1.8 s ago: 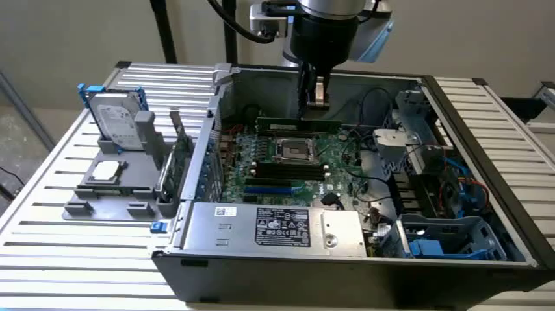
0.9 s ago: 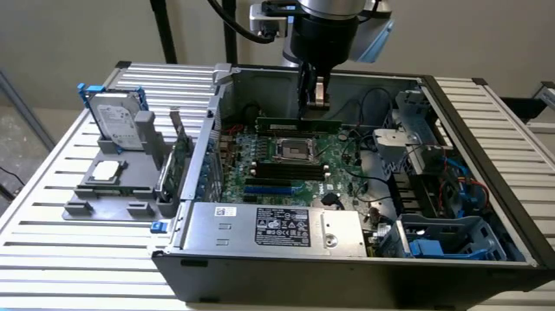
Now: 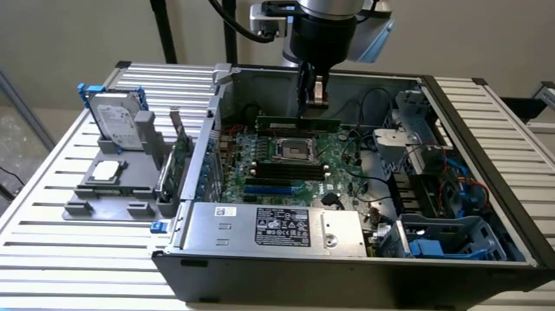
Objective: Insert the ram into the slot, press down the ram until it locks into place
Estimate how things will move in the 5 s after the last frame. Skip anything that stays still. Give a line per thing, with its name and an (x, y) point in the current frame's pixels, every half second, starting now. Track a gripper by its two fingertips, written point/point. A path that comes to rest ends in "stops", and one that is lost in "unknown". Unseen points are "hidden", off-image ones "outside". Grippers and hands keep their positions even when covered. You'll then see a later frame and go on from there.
green RAM stick: (298, 124) (297, 125) (296, 127) (296, 129) (295, 132) (295, 136) (295, 140) (294, 143) (294, 146) (293, 150) (293, 153)
gripper: (302, 124)/(302, 125) (301, 125)/(301, 126) (300, 127)/(300, 128) (299, 129)/(300, 131) (299, 133)/(299, 135) (298, 137)/(298, 139) (298, 141)/(298, 142) (297, 145)/(297, 146) (297, 148)/(297, 150) (296, 152)/(296, 153) (296, 156)/(296, 157)

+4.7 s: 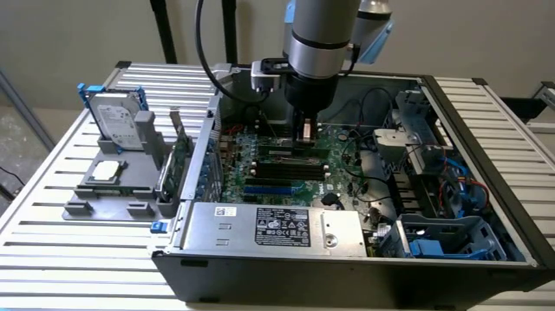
green RAM stick: (293, 151) (293, 154) (293, 157) (293, 159) (292, 162) (292, 164) stops
gripper: (296, 154)/(296, 155) (296, 157)/(296, 158) (296, 160)/(296, 161) (296, 161)/(296, 162) (295, 162)/(295, 163) (294, 164)/(294, 166) stops

